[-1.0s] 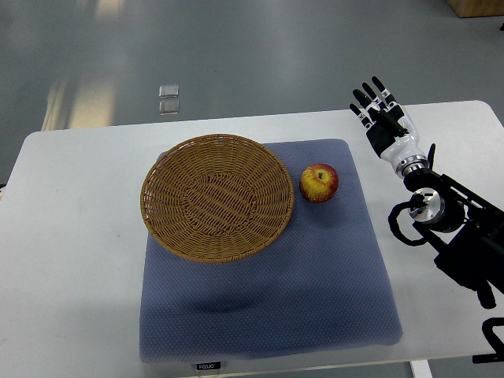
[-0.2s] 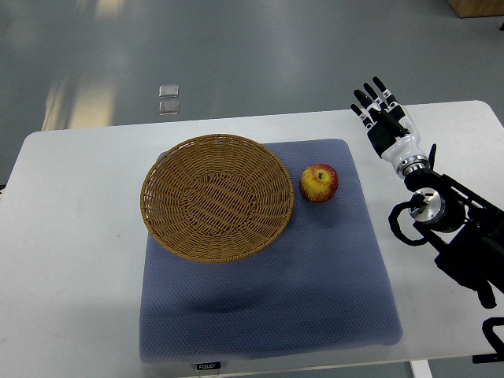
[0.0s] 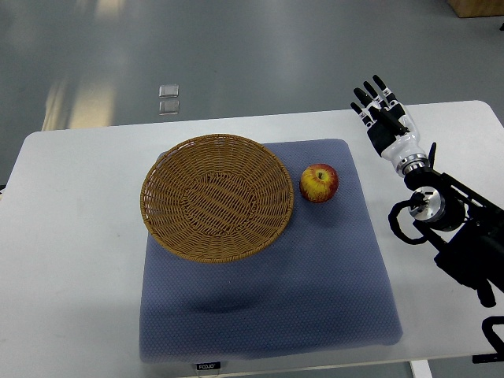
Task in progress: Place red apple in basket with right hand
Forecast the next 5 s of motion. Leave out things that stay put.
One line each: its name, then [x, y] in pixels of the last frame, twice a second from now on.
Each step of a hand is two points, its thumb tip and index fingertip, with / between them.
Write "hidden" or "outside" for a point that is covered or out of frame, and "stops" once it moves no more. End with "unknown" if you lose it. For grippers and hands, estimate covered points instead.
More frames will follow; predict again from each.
black and white robot hand: [372, 109]/[375, 76] [374, 106]/[378, 73] [377, 105]/[382, 72] [359, 77]/[375, 33] [337, 123]/[318, 60] [338, 174]/[292, 132] [344, 191]/[298, 158] [335, 199]/[290, 168] [333, 197]/[292, 170] [330, 196]/[294, 172] [330, 188]/[296, 165]

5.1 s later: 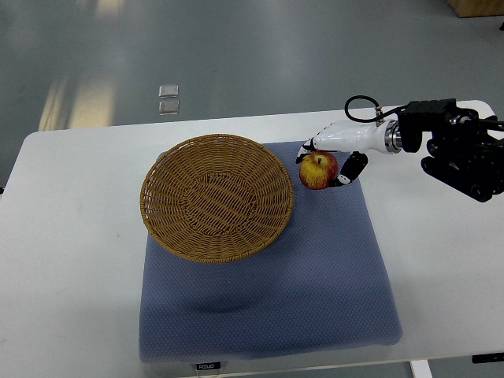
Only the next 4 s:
red apple: [318, 170] [313, 134] [259, 125] [228, 167] [222, 187] [222, 194] stops
black and white robot hand: [330, 185]/[297, 161] [325, 150]/[290, 125] [273, 143]/[236, 114] [242, 183]/[205, 156] [236, 201]/[198, 172] [238, 188]/[195, 149] [235, 140]/[209, 78] [261, 111]/[258, 60] [296, 87]/[317, 55]
human hand: outside outside outside outside outside outside [14, 95]/[7, 101] [29, 98]/[23, 104] [49, 102]/[44, 109]

